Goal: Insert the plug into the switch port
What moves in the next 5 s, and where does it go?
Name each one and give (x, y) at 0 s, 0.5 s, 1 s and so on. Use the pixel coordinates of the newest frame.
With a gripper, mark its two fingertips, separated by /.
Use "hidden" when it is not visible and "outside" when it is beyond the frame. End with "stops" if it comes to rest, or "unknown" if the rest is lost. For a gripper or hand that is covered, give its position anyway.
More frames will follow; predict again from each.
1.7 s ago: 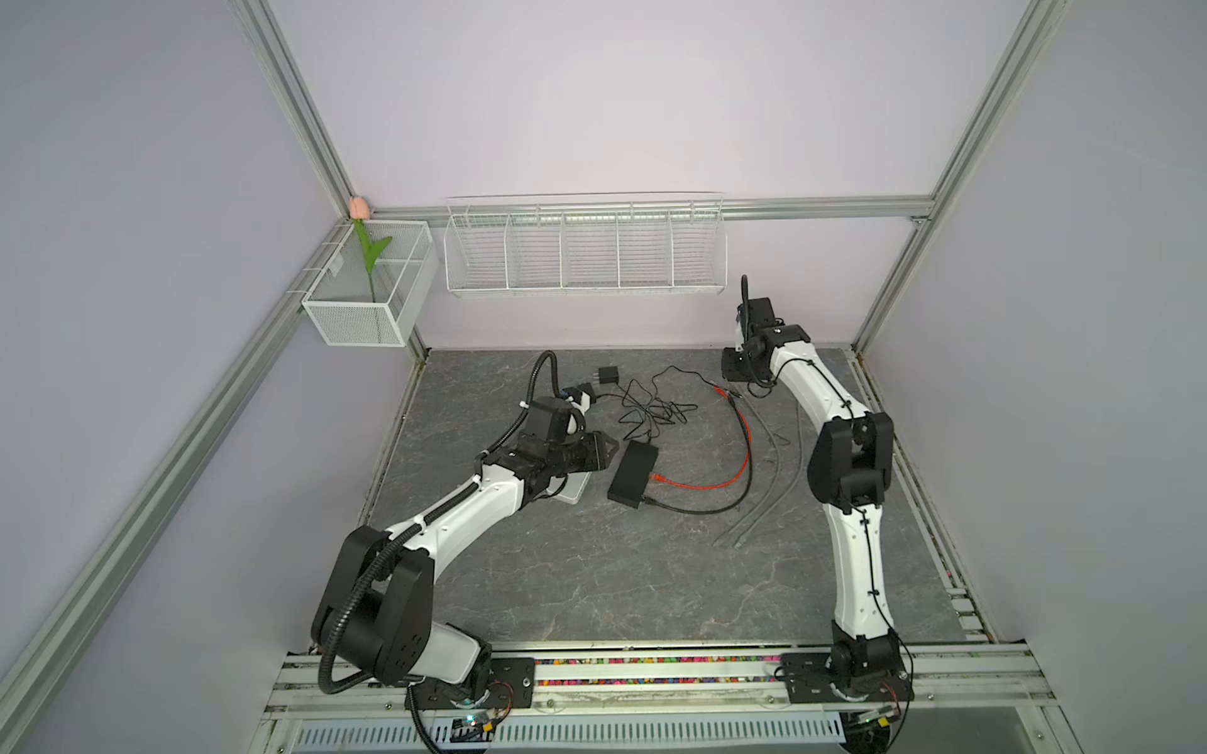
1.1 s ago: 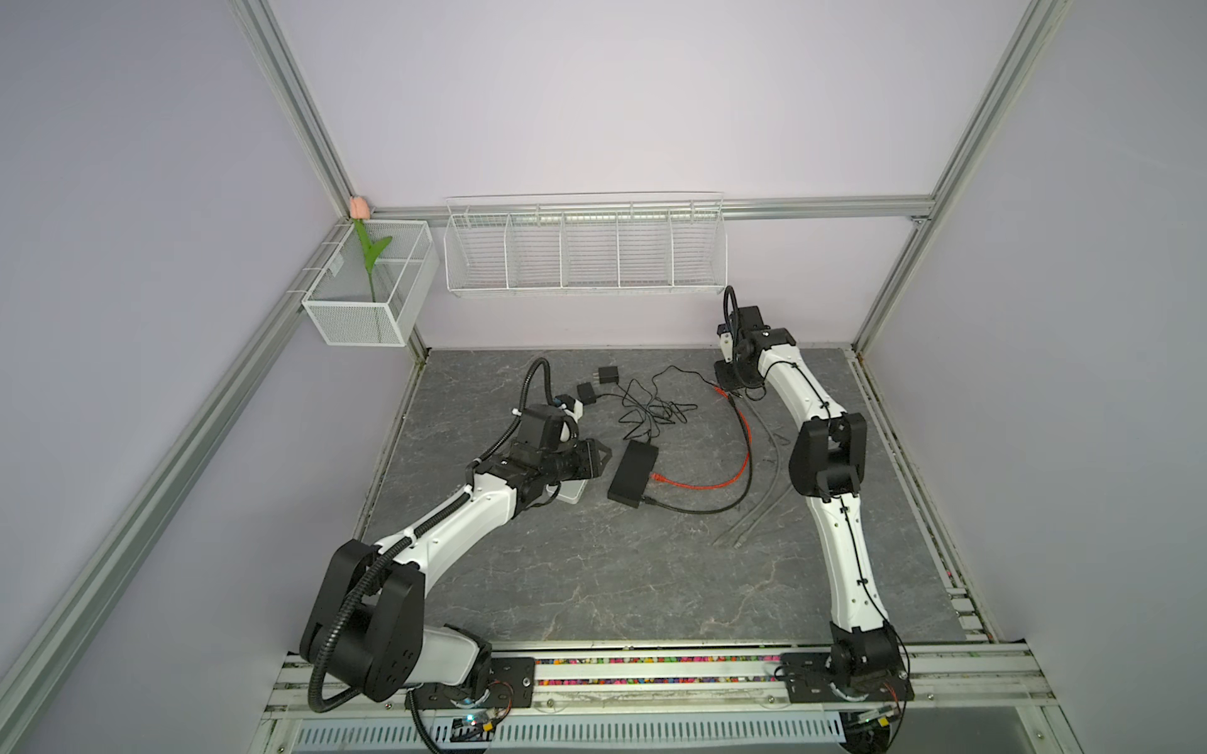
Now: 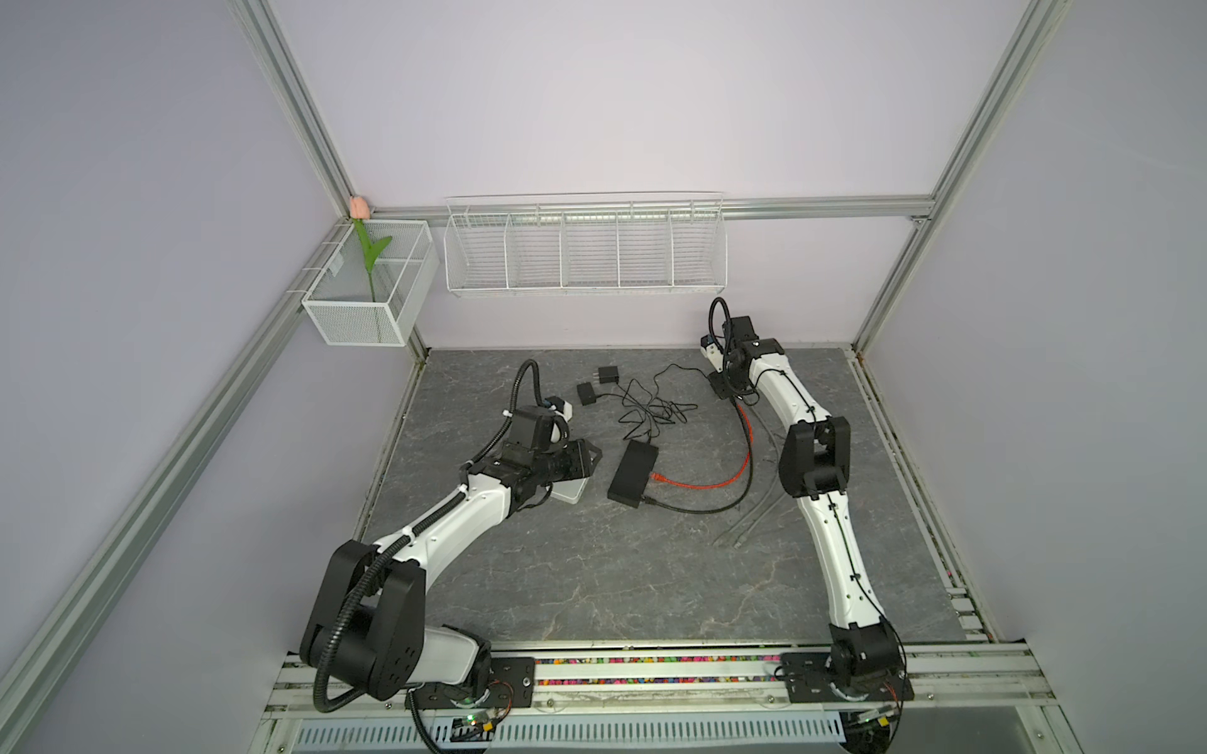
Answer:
black ethernet cable: (724, 477) (725, 478) (726, 479) (721, 496) stops
robot's left gripper: (581, 457)/(600, 454) (578, 458)/(597, 455) (576, 464)/(595, 461) (570, 463)/(589, 460) (570, 463)/(589, 460) (570, 463)/(589, 460) (569, 462)/(589, 459) (567, 461)/(586, 459) (564, 460)/(583, 457) (542, 465)/(562, 460) (571, 478)/(589, 476)
robot's right gripper: (720, 388)/(724, 386) (707, 390)/(710, 388) (710, 402)/(713, 400) (713, 415)/(723, 413) (713, 400)/(723, 398) (707, 409)/(715, 407) (706, 407)/(709, 406) (707, 407)/(707, 407) (709, 392)/(710, 392) (671, 414)/(672, 414) (627, 451)/(628, 451)

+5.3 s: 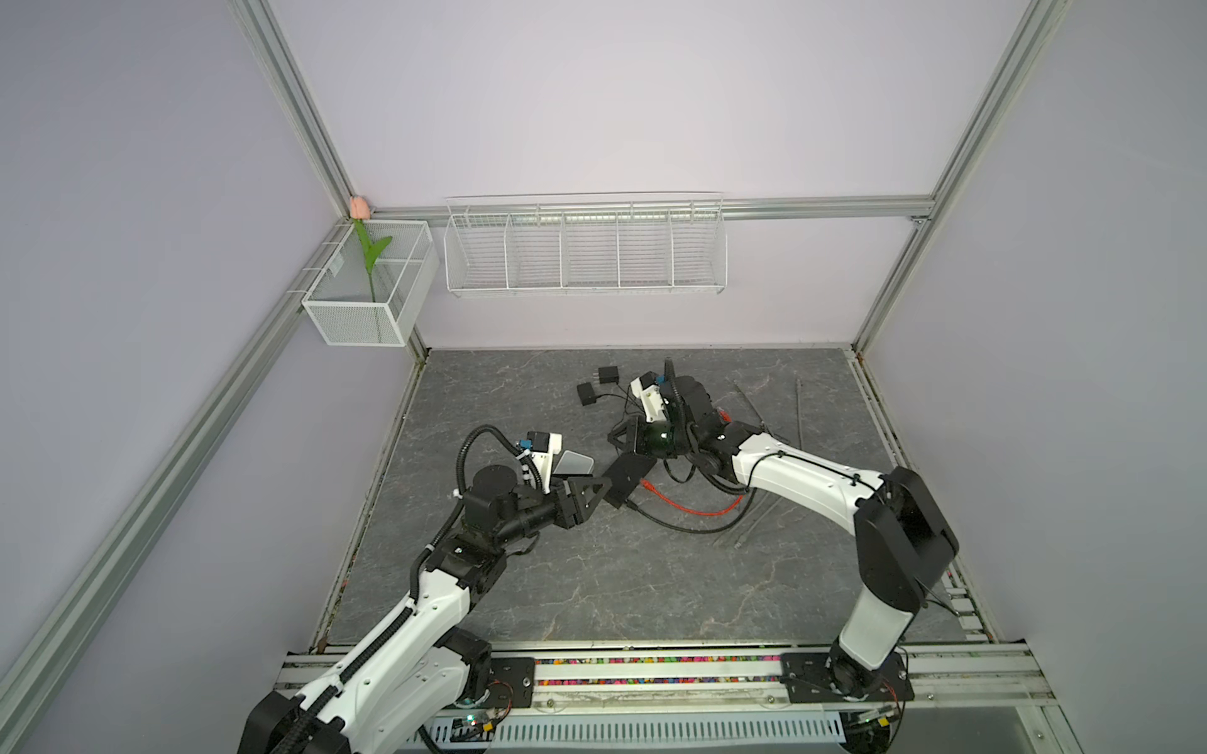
robot's left gripper: (591, 478)/(609, 482) (594, 478)/(612, 481) (599, 468)/(613, 470) (607, 467)/(608, 467) (604, 464)/(606, 465) (607, 465)/(608, 465) (605, 467)/(606, 467) (604, 466)/(605, 467) (602, 466)/(603, 466) (593, 464)/(605, 467) (547, 471)/(574, 467)
robot's right gripper: (609, 437)/(609, 437) (601, 434)/(602, 435) (590, 448)/(590, 448) (590, 449)/(591, 449) (638, 452)/(665, 436) (639, 507)/(666, 476) (609, 497)/(617, 484) (602, 491)/(608, 481) (597, 489)/(602, 480) (599, 486)/(600, 484) (667, 439)/(669, 438)

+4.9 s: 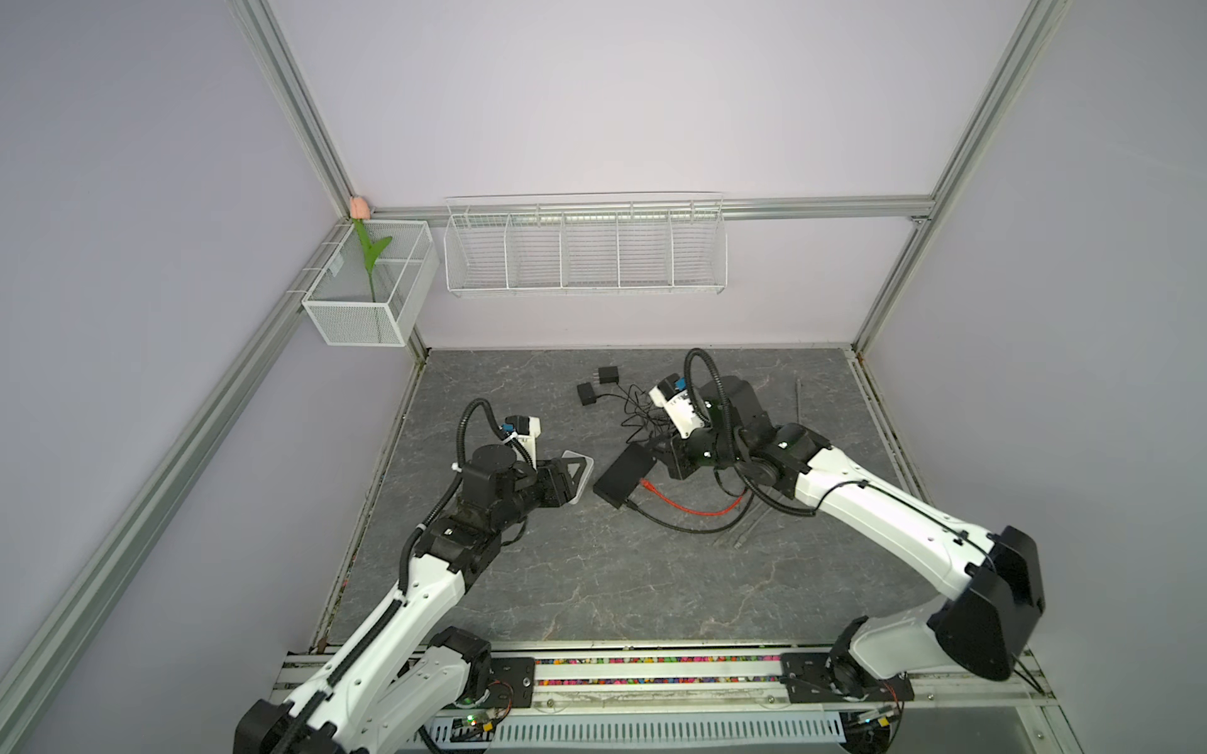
white network switch: (573, 479) (574, 479) (575, 479) (575, 478) (575, 476) (581, 463) (604, 491) (619, 518) (623, 531) stops
robot's left gripper: (557, 464)/(583, 462) (545, 461)/(578, 459) (551, 474)/(585, 476) (558, 477)/(591, 482) (562, 473)/(593, 478) (549, 435)/(583, 440) (585, 477)/(610, 499) (615, 516)/(633, 554) stops
robot's right gripper: (648, 448)/(649, 447) (677, 446)/(678, 445) (682, 451)/(684, 450) (688, 452)/(690, 451) (696, 448)/(697, 446) (693, 460)/(695, 459) (664, 470)/(664, 468) (639, 491)/(639, 489) (632, 509)/(632, 506) (626, 510)/(626, 508) (620, 512)/(620, 510)

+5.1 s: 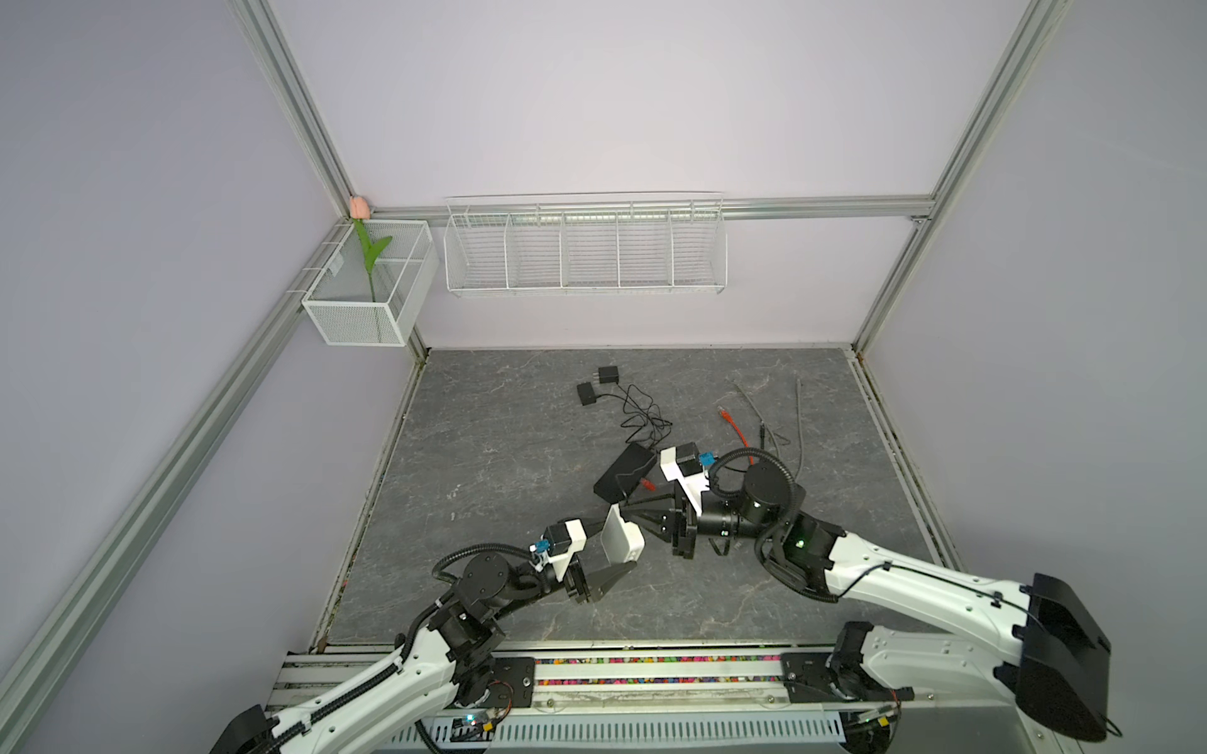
white network switch: (621, 535) (615, 533) (610, 531) (602, 528) (597, 527) (595, 529) (595, 533) (597, 538) stops
robot's left gripper: (616, 520)/(633, 560) (609, 517)/(628, 555) (603, 518)/(624, 553) (593, 515)/(617, 546) (588, 515)/(612, 545) (585, 516)/(609, 546) (586, 519)/(609, 551) (589, 523)/(611, 556) (593, 530)/(611, 568) stops
robot's right gripper: (619, 511)/(620, 509) (615, 510)/(615, 507) (610, 507)/(610, 505) (603, 500)/(604, 499) (599, 500)/(601, 498) (596, 504)/(597, 502) (596, 509)/(597, 507) (594, 515)/(594, 513) (596, 527)/(596, 524) (600, 534)/(599, 531) (600, 537)/(599, 521)

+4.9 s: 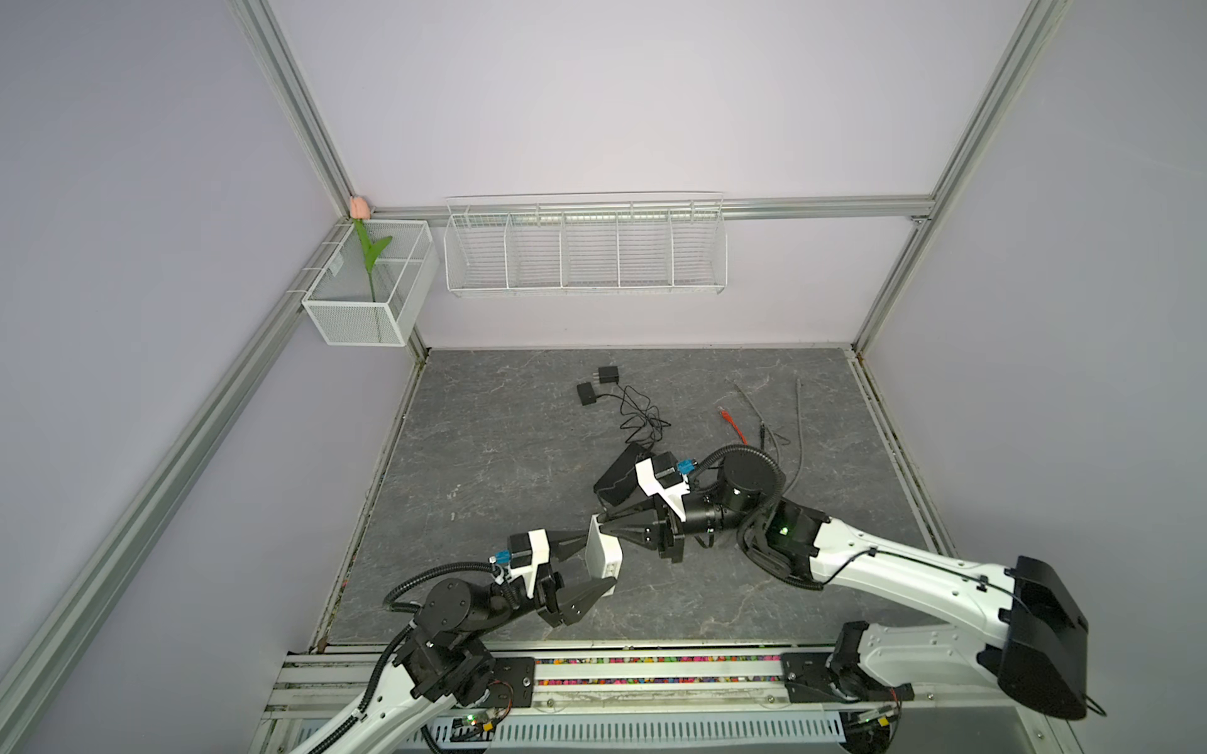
white network switch: (603, 550) (590, 524) (576, 497) (551, 477) (524, 458) (523, 457) (548, 483) (575, 511) (597, 530) (609, 529) (611, 528)
black network switch: (624, 473) (624, 473) (624, 473) (624, 472) (624, 470) (626, 456) stops
black power adapter with thin cord and plug: (636, 426) (626, 425) (617, 424) (603, 426) (589, 428) stops
red ethernet cable: (720, 477) (720, 477) (720, 477) (722, 474) (724, 470) (720, 438) (716, 424) stops
black ethernet cable: (720, 501) (720, 501) (720, 501) (721, 496) (722, 490) (728, 458) (730, 447) stops
grey ethernet cable: (769, 471) (769, 471) (769, 471) (769, 471) (769, 471) (772, 455) (774, 447) stops
robot's left gripper: (597, 532)/(611, 574) (587, 527)/(602, 573) (567, 494)/(591, 532) (539, 464)/(573, 474) (503, 453)/(541, 456) (504, 457)/(541, 460) (530, 477)/(564, 481) (563, 516)/(595, 521) (584, 526)/(616, 530) (593, 525)/(625, 528) (597, 523)/(629, 526)
robot's right gripper: (598, 533)/(598, 525) (625, 563)/(624, 529) (631, 559)/(639, 531) (650, 542)/(667, 524) (665, 522)/(680, 506) (680, 490)/(693, 477) (682, 479)/(696, 466) (691, 479)/(711, 465) (727, 491)/(753, 489) stops

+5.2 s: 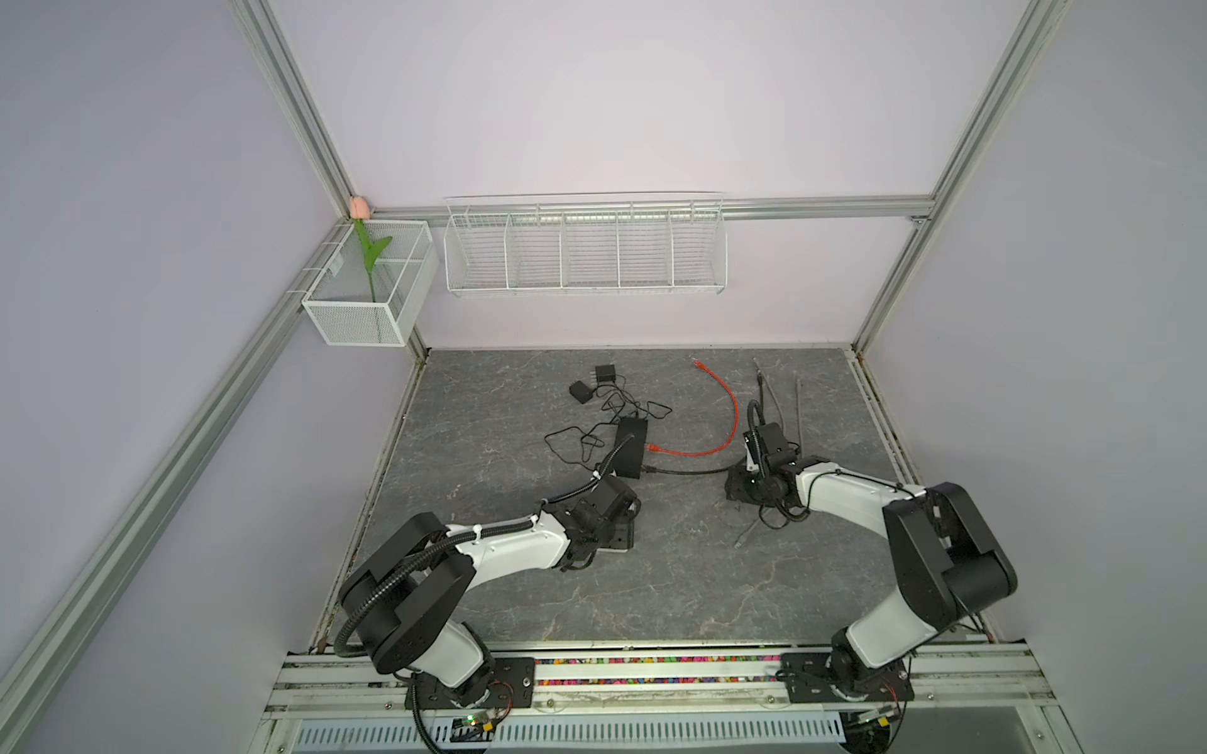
grey ethernet cable: (775, 445) (771, 445) (758, 447) (766, 445) (756, 434) (730, 428) (708, 422) (683, 419) (666, 420) (651, 424) (639, 454)
robot's left gripper: (598, 523)/(630, 525) (594, 523)/(640, 524) (591, 499)/(634, 501) (626, 501)/(650, 510) (664, 511)/(676, 518) (687, 509)/(696, 519) (696, 507)/(705, 517) (703, 506)/(707, 511) (699, 510)/(700, 511) (648, 497)/(650, 499) (629, 526)/(631, 527)
robot's right gripper: (727, 487)/(749, 492) (732, 484)/(744, 486) (748, 495)/(750, 495) (750, 484)/(751, 484) (743, 465)/(743, 466) (722, 460)/(722, 460) (711, 459)/(711, 459) (702, 461)/(702, 461) (701, 468)/(706, 467) (707, 507)/(727, 473) (661, 529)/(656, 496)

